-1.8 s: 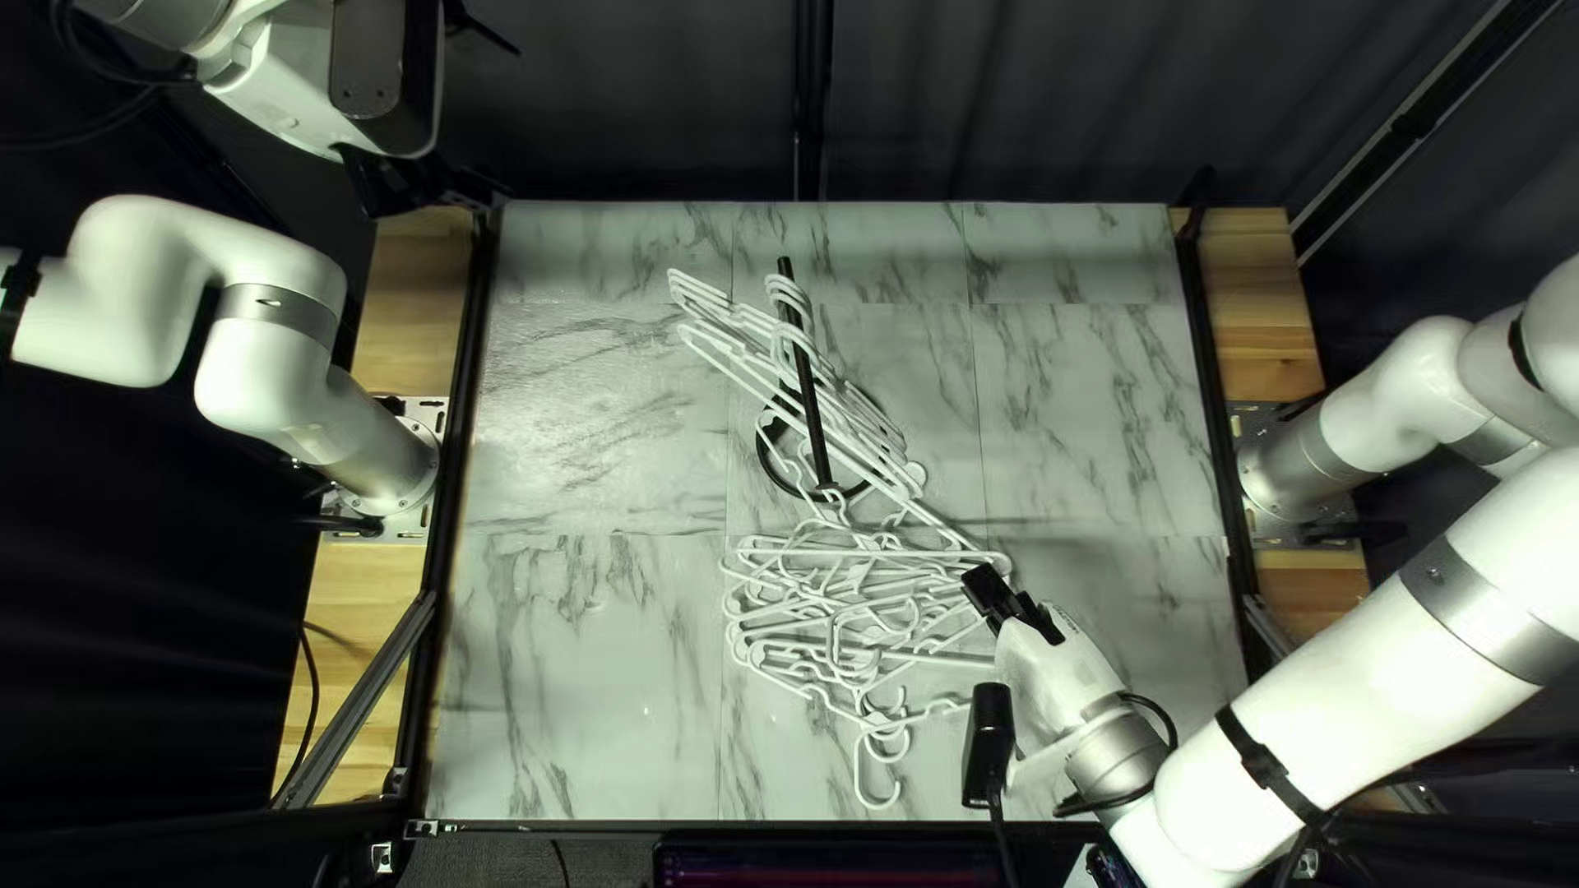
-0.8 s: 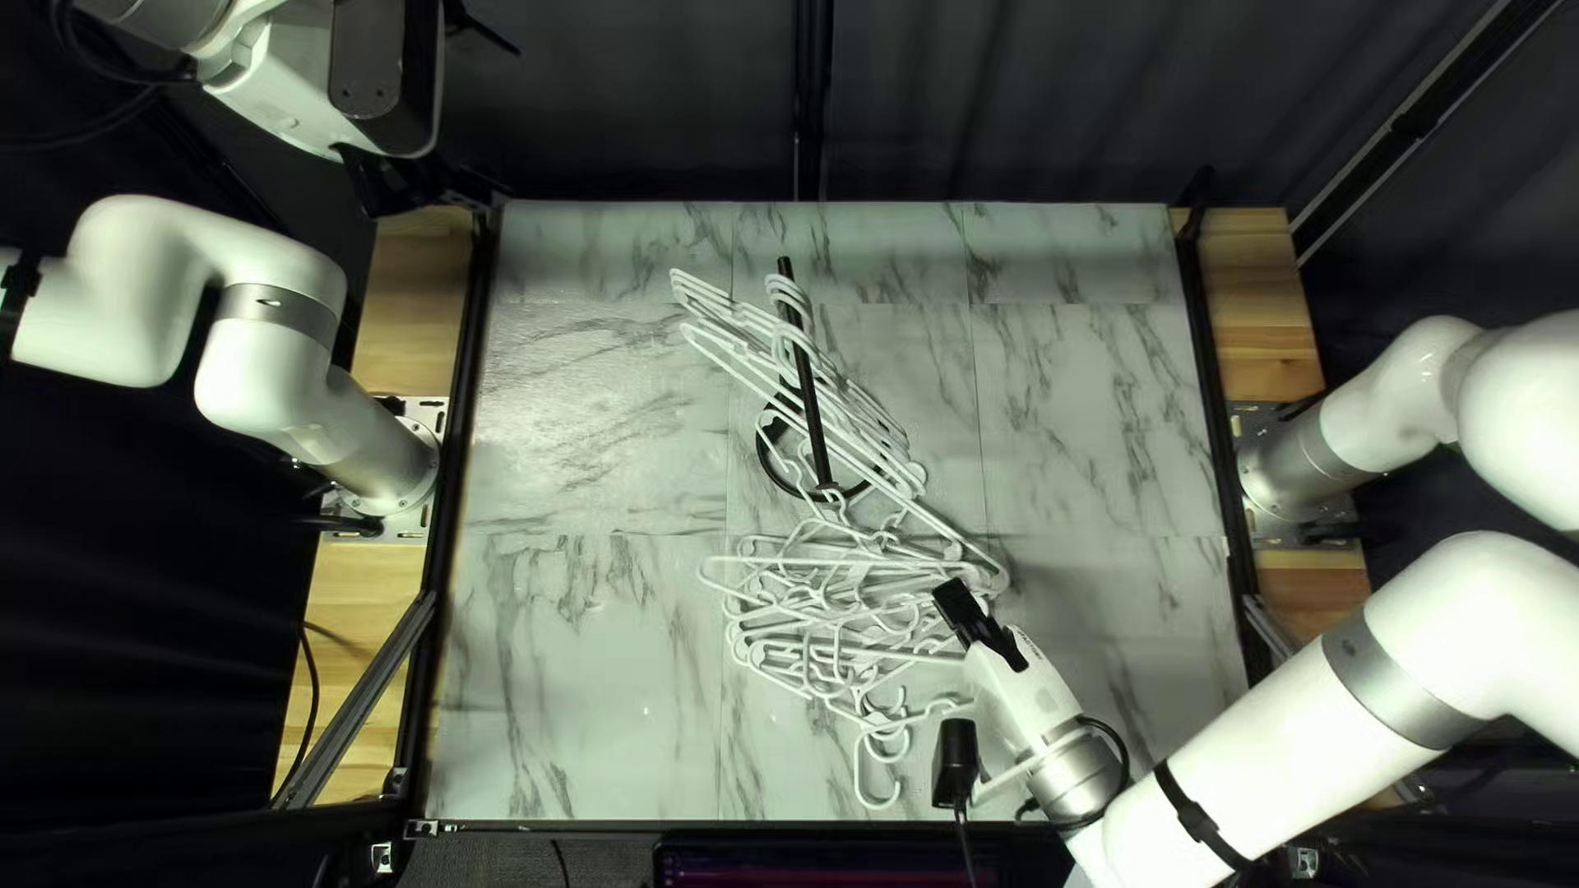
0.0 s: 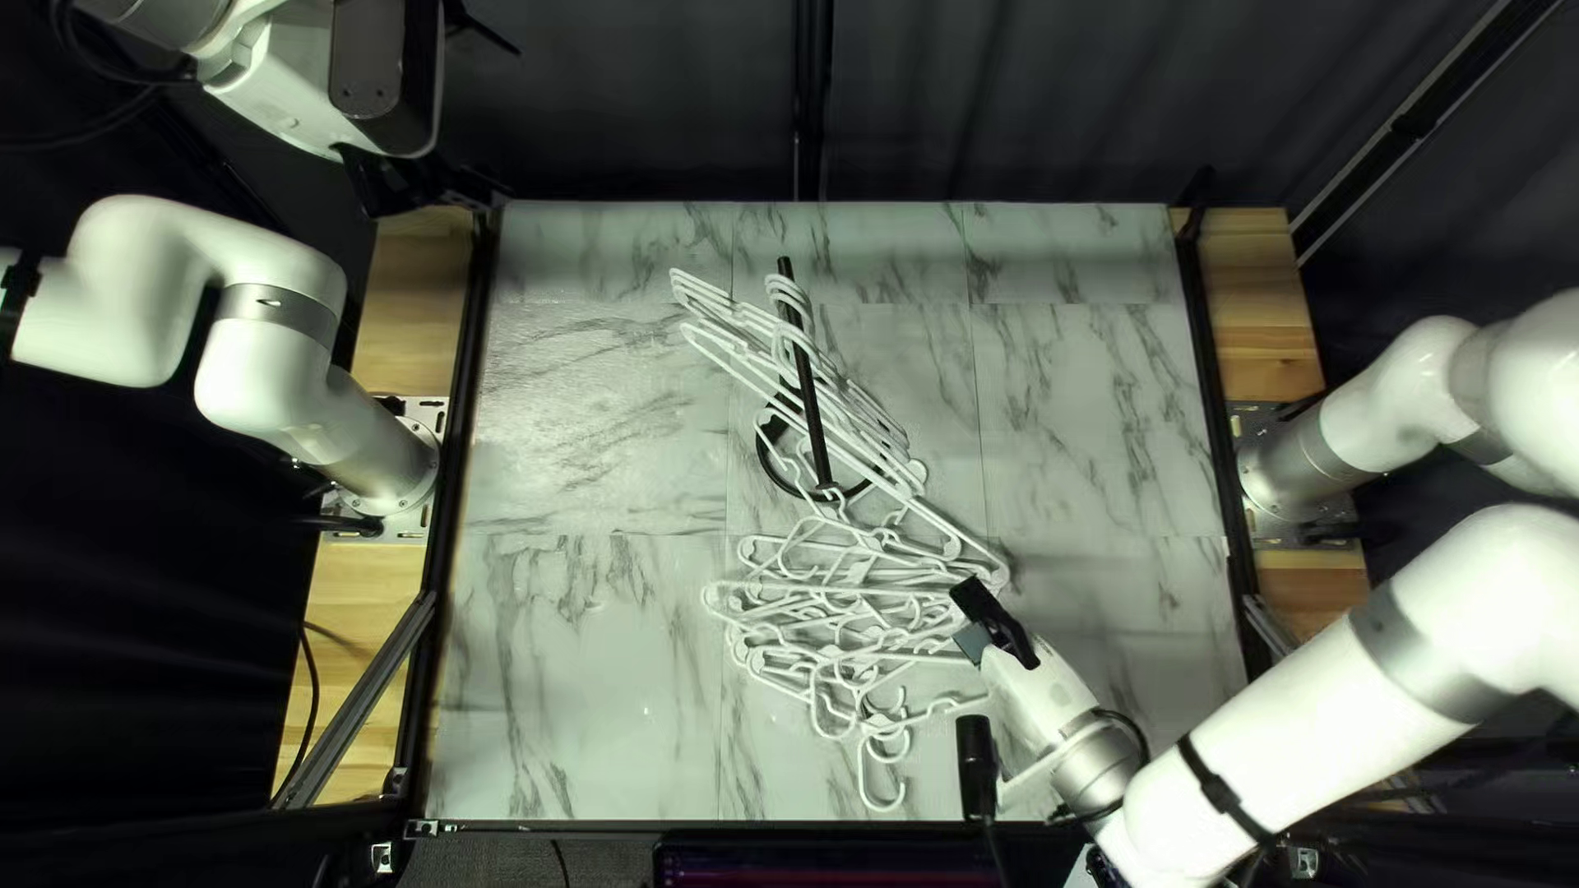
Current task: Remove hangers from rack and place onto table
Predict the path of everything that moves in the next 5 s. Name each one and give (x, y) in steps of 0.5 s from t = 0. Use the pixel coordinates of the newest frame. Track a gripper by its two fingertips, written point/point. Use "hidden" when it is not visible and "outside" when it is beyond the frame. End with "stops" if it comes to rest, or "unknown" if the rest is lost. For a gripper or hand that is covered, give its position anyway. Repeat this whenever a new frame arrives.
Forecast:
left gripper: (511, 197)/(518, 54) (511, 197)/(518, 54) (511, 197)/(518, 54) (511, 197)/(518, 54) (511, 197)/(518, 54) (511, 197)/(518, 54) (511, 197)/(518, 54) (511, 197)/(518, 54) (511, 197)/(518, 54) (511, 197)/(518, 54) (544, 247)/(559, 120)
right gripper: (957, 634)/(960, 582) (991, 640)/(989, 562) (1029, 594)/(1044, 503) (1161, 460)/(1158, 333) (1261, 351)/(1224, 222) (1255, 304)/(1212, 176) (1260, 269)/(1231, 136) (1273, 237)/(1260, 99) (1267, 241)/(1256, 107) stops

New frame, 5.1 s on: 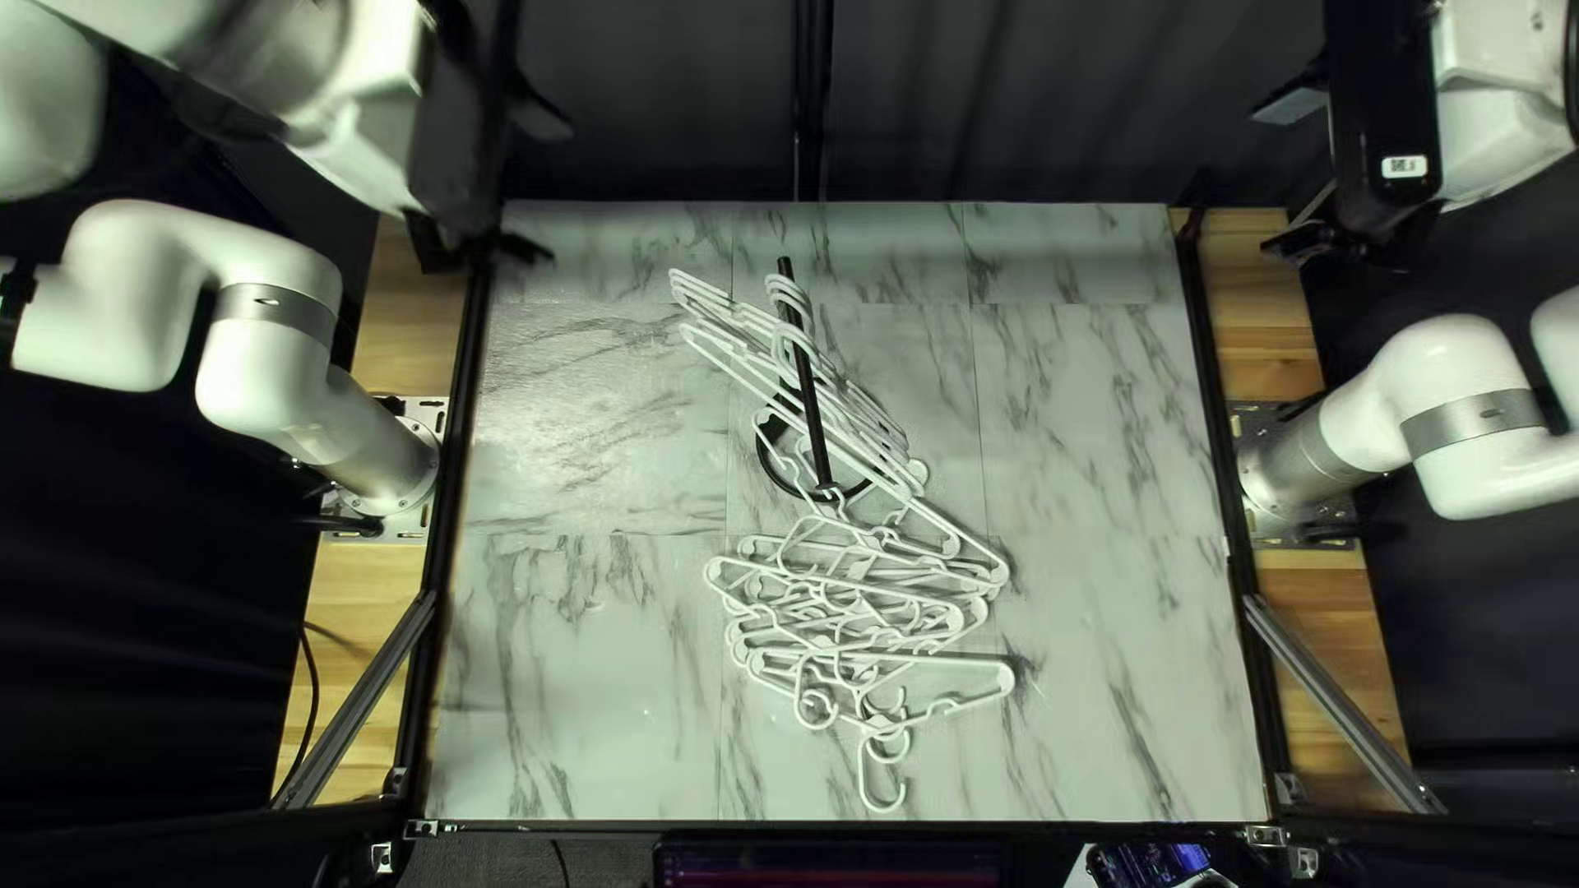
white plastic hanger: (799, 409) (799, 409) (799, 409) (799, 409) (799, 409) (799, 409) (801, 411) (805, 420) (815, 447) (816, 485) (810, 509)
white plastic hanger: (799, 392) (799, 392) (799, 392) (799, 392) (799, 392) (799, 392) (803, 396) (808, 407) (816, 433) (821, 451) (819, 451)
left gripper: (550, 257)/(567, 133) (608, 335)/(634, 226) (666, 413)/(700, 318) (688, 416)/(715, 320) (695, 414)/(721, 318) (696, 420)/(723, 325) (696, 425)/(721, 340) (705, 407)/(717, 370) (714, 423)/(717, 410) (718, 474)/(721, 462) (713, 505)/(714, 493)

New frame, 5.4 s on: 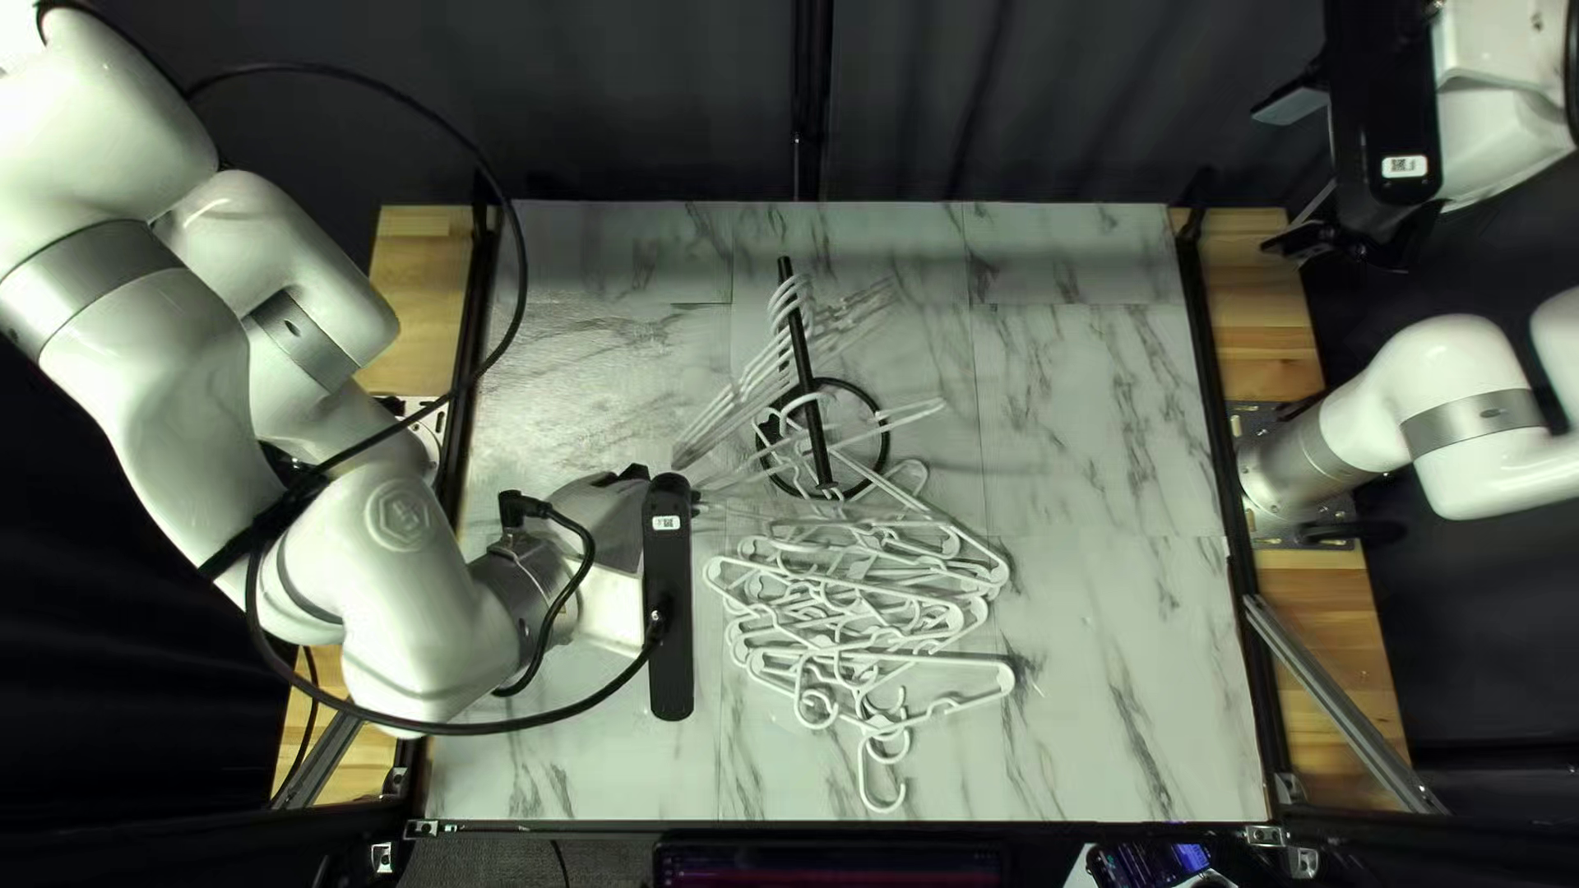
white plastic hanger: (802, 516) (799, 520) (794, 565) (791, 580) (793, 596) (803, 610) (810, 620) (817, 625) (836, 616) stops
left gripper: (698, 508)/(698, 496) (696, 515)/(696, 503) (688, 570)/(678, 557) (696, 579)/(688, 565) (705, 592)/(699, 577) (716, 607)/(711, 593) (721, 613)/(716, 598) (726, 618)/(721, 603) (750, 607)/(745, 591) (760, 597)/(755, 579) (762, 607)/(757, 580)

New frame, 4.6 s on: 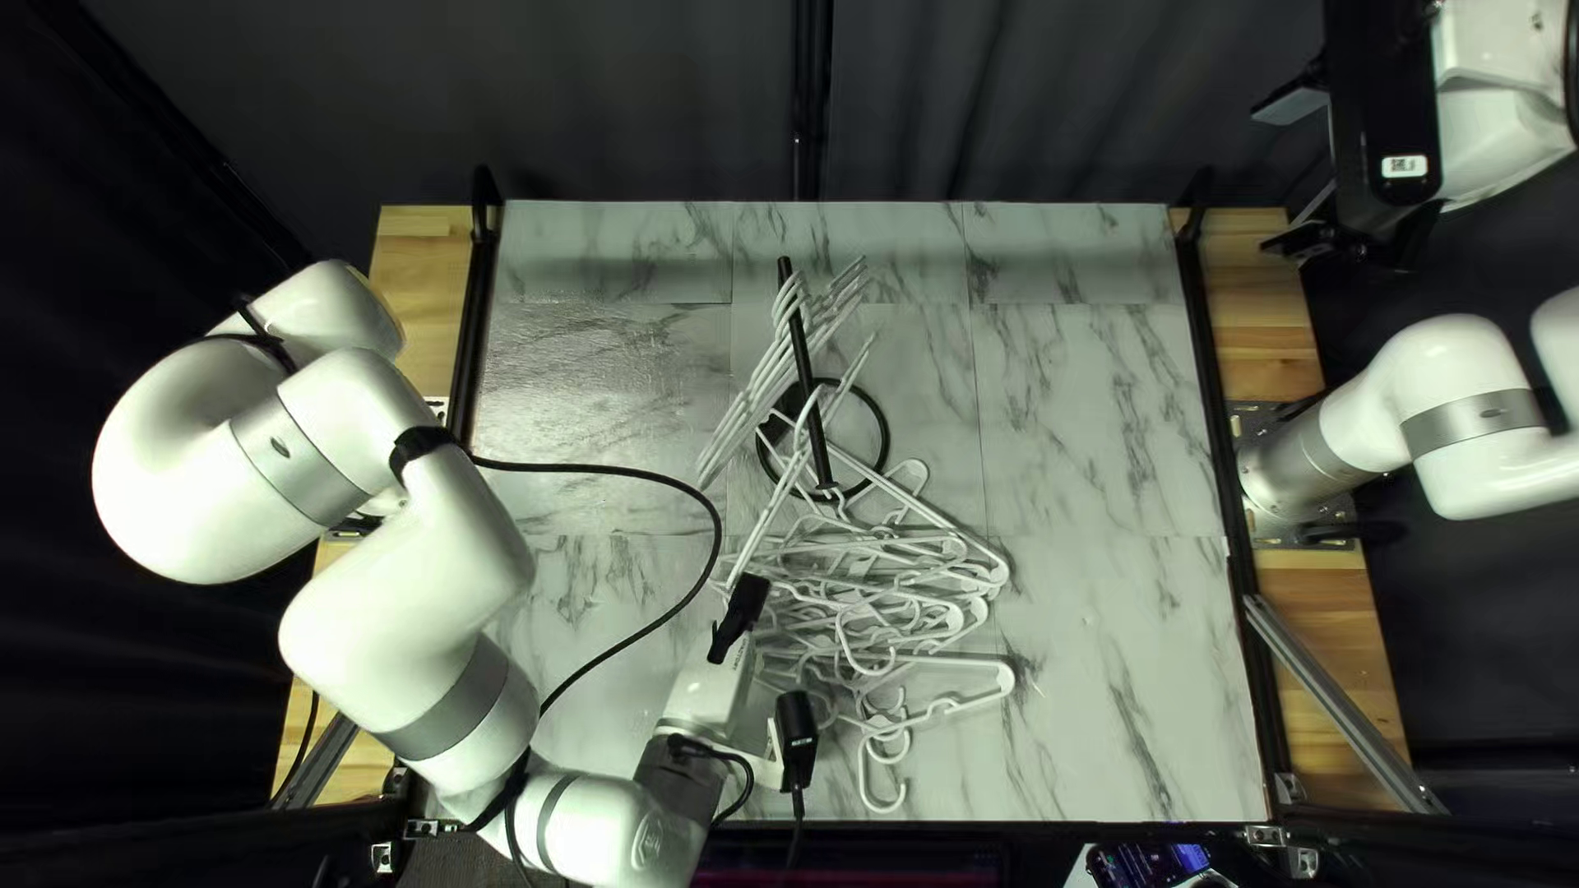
left gripper: (760, 594)/(755, 577) (763, 611)/(757, 580) (766, 629)/(760, 584) (770, 646)/(762, 587) (769, 670)/(760, 603) (755, 666)/(749, 594) (716, 583)/(715, 491) (669, 475)/(672, 358) (635, 359)/(641, 221) (613, 246)/(624, 108) (564, 187)/(579, 44)

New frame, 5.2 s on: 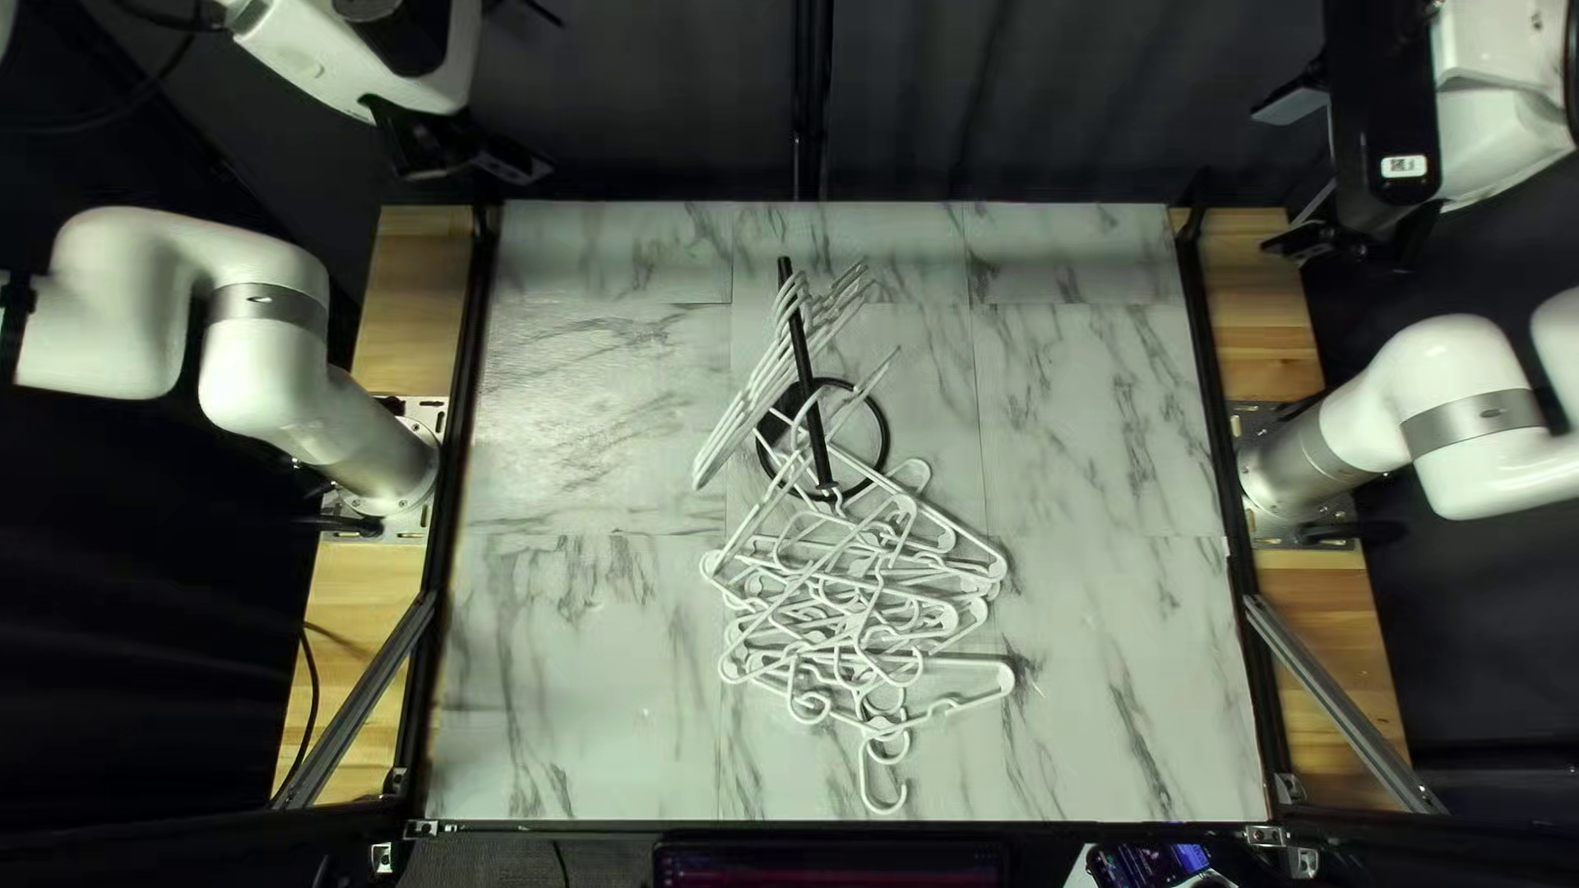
right gripper: (1261, 247)/(1251, 116) (1261, 247)/(1251, 116) (1189, 254)/(1172, 128) (1070, 291)/(1045, 183) (1054, 301)/(1019, 195) (992, 387)/(935, 294) (991, 389)/(933, 297) (990, 391)/(931, 300) (972, 396)/(913, 309) (946, 401)/(887, 323) (920, 406)/(860, 336)

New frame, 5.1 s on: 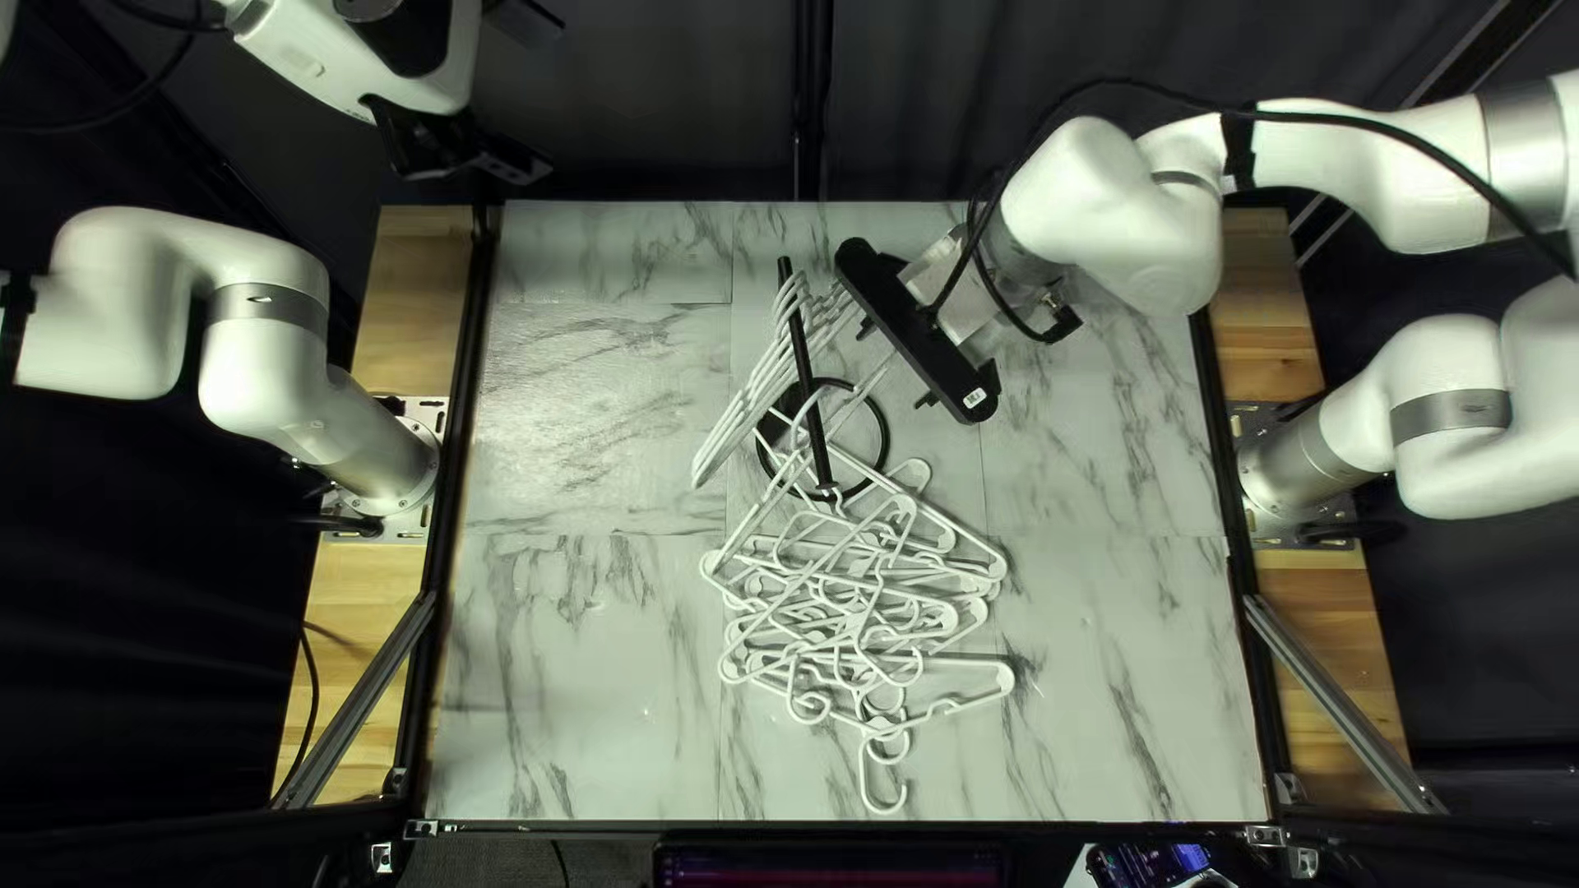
white plastic hanger: (804, 456) (806, 465) (810, 510) (816, 577) (825, 615) (829, 628) (832, 612) (834, 597) (836, 590) (841, 577) (841, 575)
right gripper: (915, 407)/(856, 338) (896, 387)/(880, 367) (905, 419)/(898, 408) (915, 496)/(909, 483) (932, 551)/(927, 539) (933, 573)/(928, 561) (939, 568)/(939, 553) (945, 562)/(950, 545) stops

